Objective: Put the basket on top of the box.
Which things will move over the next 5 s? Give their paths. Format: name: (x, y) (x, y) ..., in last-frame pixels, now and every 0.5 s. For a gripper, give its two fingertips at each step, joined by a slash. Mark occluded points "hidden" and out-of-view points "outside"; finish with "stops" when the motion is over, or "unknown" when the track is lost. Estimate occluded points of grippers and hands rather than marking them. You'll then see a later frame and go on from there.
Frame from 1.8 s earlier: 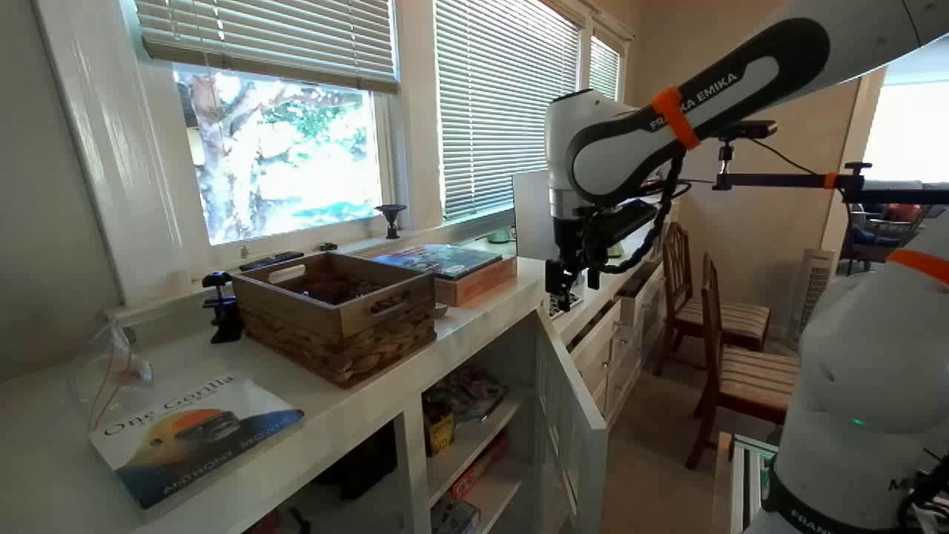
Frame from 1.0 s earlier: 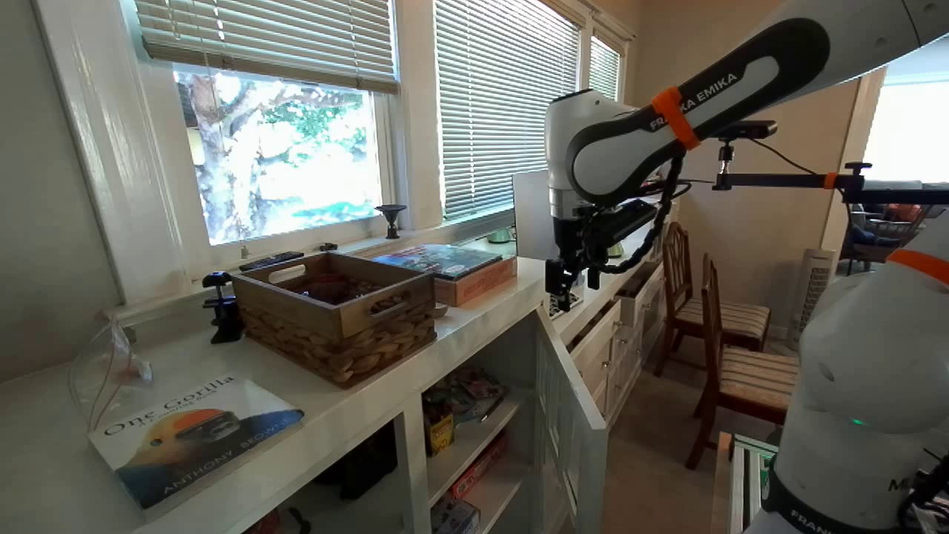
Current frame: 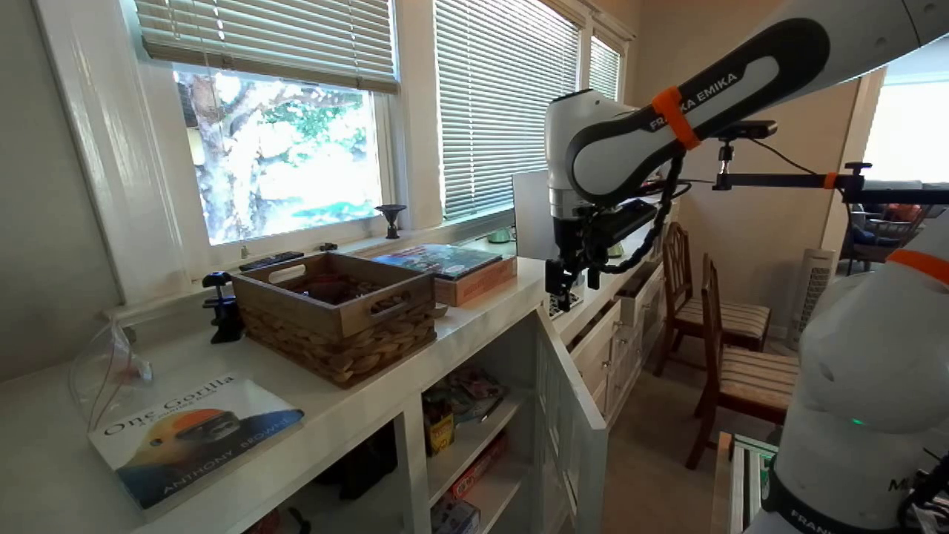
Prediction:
gripper: (592, 289)/(565, 309) (592, 289)/(565, 309) (592, 289)/(565, 309) (592, 289)/(565, 309) (558, 264)/(538, 286) (525, 250)/(506, 267) (507, 249)/(488, 262) (505, 248)/(486, 261) (500, 242)/(472, 247) (488, 244)/(460, 249) (468, 245)/(440, 250)

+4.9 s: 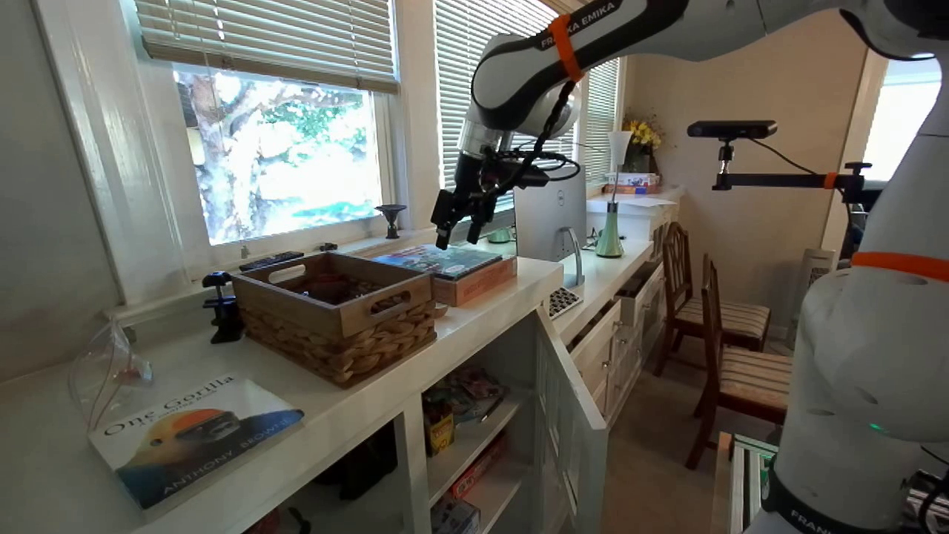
woven wooden basket: (335, 314) (335, 314) (335, 314) (336, 313) (335, 312) (338, 307) (346, 295) (351, 293) (351, 297) stops
gripper: (471, 243)/(443, 249) (445, 251)/(418, 259) (425, 259)/(398, 266) (413, 272)/(397, 276) (403, 278)/(398, 279) (404, 276)/(399, 277) (409, 261)/(404, 262) (413, 256)/(409, 257) (414, 263)/(409, 264) (412, 271)/(407, 272) (409, 257)/(389, 259)

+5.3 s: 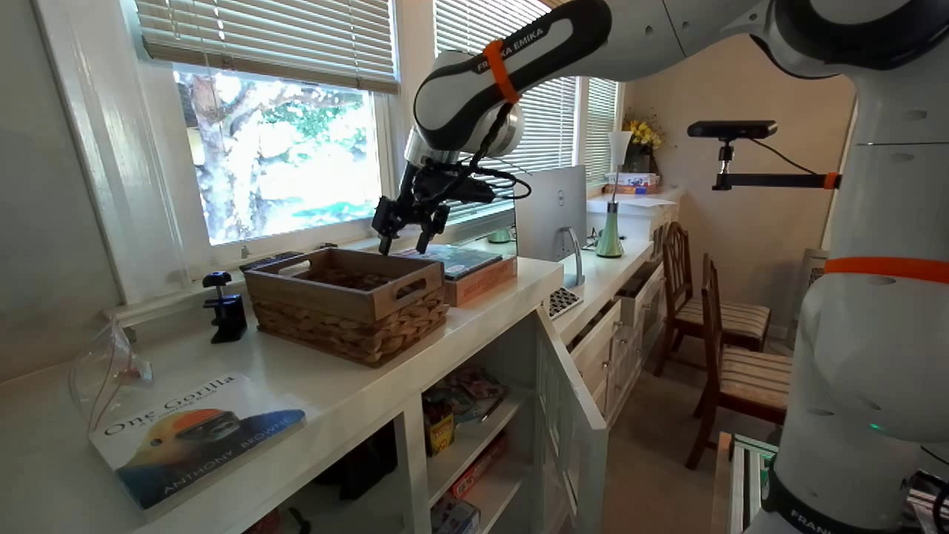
woven wooden basket: (348, 303) (348, 303) (352, 303) (353, 303) (353, 303) (353, 303) (352, 303) (345, 306) (334, 310) (327, 315) (323, 319)
gripper: (419, 251)/(385, 253) (426, 253)/(383, 250) (434, 259)/(388, 255) (444, 260)/(396, 257) (459, 268)/(412, 267) (461, 277)/(415, 277) (455, 289)/(415, 289) (442, 291)/(421, 291) (439, 289)/(424, 289) (438, 288)/(426, 288) (432, 284)/(423, 284)

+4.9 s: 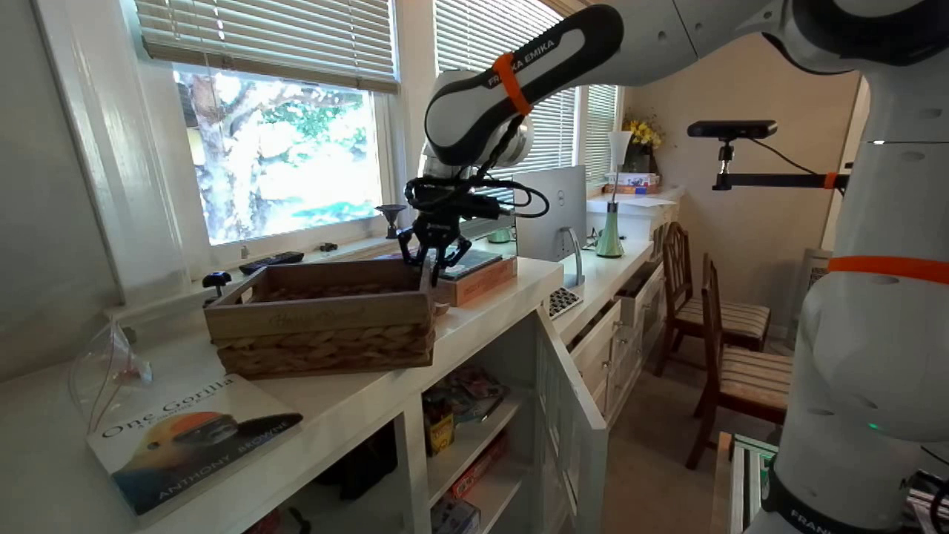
woven wooden basket: (323, 319) (323, 319) (317, 310) (314, 282) (329, 248) (355, 239) (381, 231) (406, 224) (419, 223) (432, 223) (442, 225)
gripper: (433, 285)/(423, 284) (430, 283)/(421, 281) (426, 280)/(418, 278) (425, 262)/(416, 259) (436, 237)/(428, 234) (455, 228)/(448, 225) (476, 222)/(469, 219) (490, 225)/(484, 221) (500, 225)/(494, 221) (509, 223)/(503, 220) (519, 223)/(513, 220)

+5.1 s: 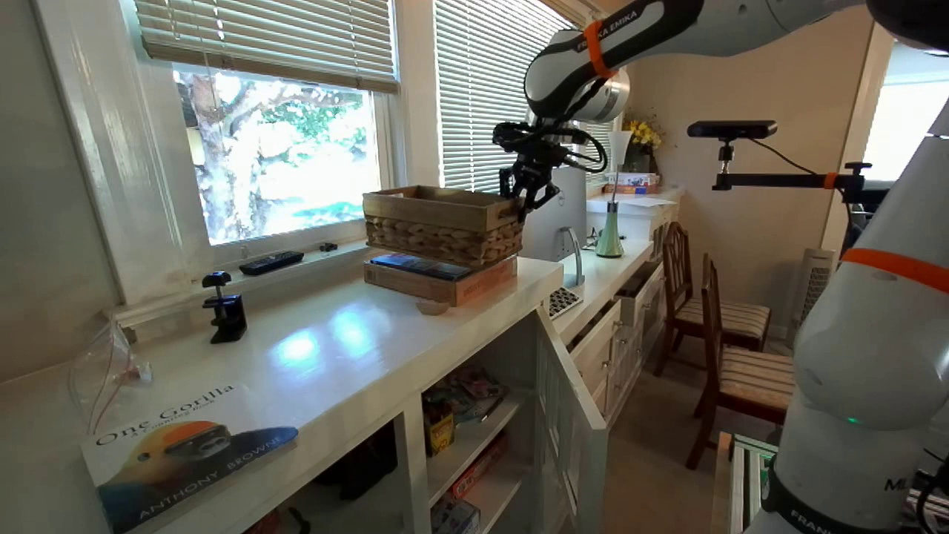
gripper: (521, 222)/(514, 219) (524, 223)/(518, 221) (523, 222)/(517, 219) (520, 224)/(514, 222) (518, 224)/(512, 222) (516, 228)/(510, 226) (517, 231)/(511, 229) (521, 217)/(502, 209) (523, 205)/(490, 191) (525, 199)/(487, 190) (515, 193)/(476, 188)

